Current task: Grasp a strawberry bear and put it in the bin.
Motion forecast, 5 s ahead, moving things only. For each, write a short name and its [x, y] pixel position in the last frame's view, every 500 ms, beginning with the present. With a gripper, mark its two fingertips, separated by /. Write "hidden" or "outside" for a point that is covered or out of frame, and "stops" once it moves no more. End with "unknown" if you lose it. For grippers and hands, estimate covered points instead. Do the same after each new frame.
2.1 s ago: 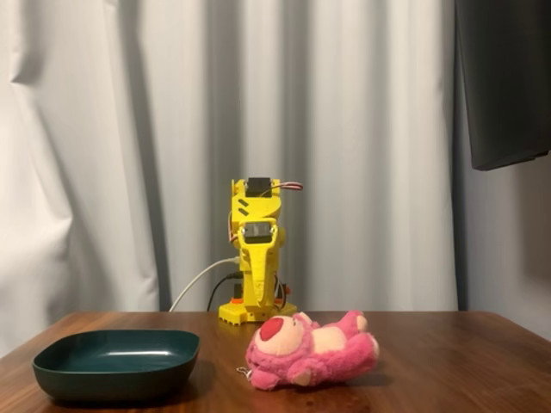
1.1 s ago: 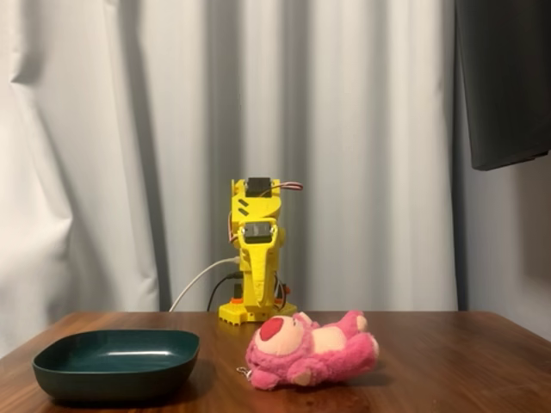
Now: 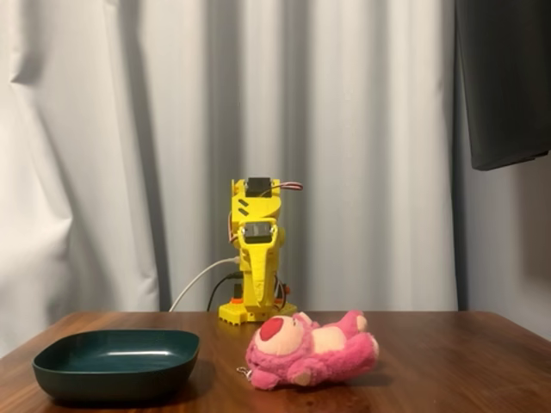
pink plush bear: [311, 352] [311, 352] [311, 352] [311, 352] [311, 352] [311, 352] [311, 352] [311, 352] [309, 344] [300, 307] [290, 269]
yellow robot gripper: [260, 305]/[260, 306] [260, 305]/[260, 306] [271, 285]/[270, 287] [251, 262]/[251, 267] [313, 258]/[292, 281] [304, 311]/[288, 314] [312, 335]/[294, 335] [326, 353]/[305, 346] [313, 362]/[299, 346] [301, 317]/[291, 309] [289, 273]/[284, 272]

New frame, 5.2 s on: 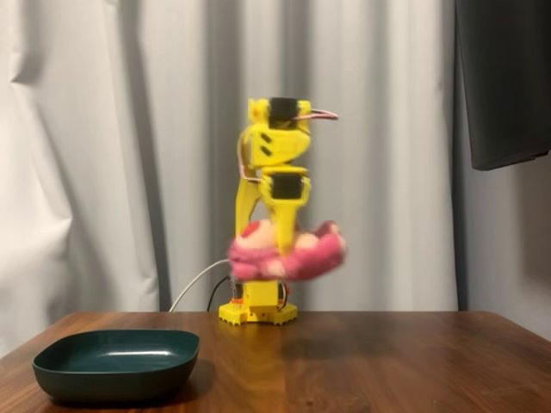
pink plush bear: [287, 254] [200, 260] [175, 250] [157, 250] [137, 254] [128, 302] [124, 348] stops
yellow robot gripper: [284, 255]/[281, 257] [191, 253]/[202, 260] [163, 242]/[178, 249] [143, 243]/[160, 250] [120, 249]/[142, 255] [136, 254]/[154, 259] [169, 249]/[180, 252] [229, 216]/[231, 219] [257, 287]/[257, 289] [262, 306]/[262, 307] [263, 306]/[263, 308]

